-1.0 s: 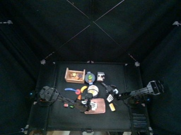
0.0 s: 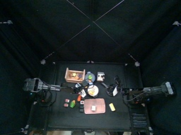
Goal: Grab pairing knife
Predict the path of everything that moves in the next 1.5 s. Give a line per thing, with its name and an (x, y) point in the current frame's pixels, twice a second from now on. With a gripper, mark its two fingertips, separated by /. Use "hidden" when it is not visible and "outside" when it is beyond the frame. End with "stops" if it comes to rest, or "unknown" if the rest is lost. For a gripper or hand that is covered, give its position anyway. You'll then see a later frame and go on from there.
robot's left gripper: (86, 85)/(88, 89) (87, 80)/(88, 85) (84, 83)/(83, 90) (80, 84)/(80, 90)
robot's right gripper: (106, 86)/(109, 84) (105, 81)/(109, 80) (101, 83)/(106, 82) (100, 82)/(105, 80)

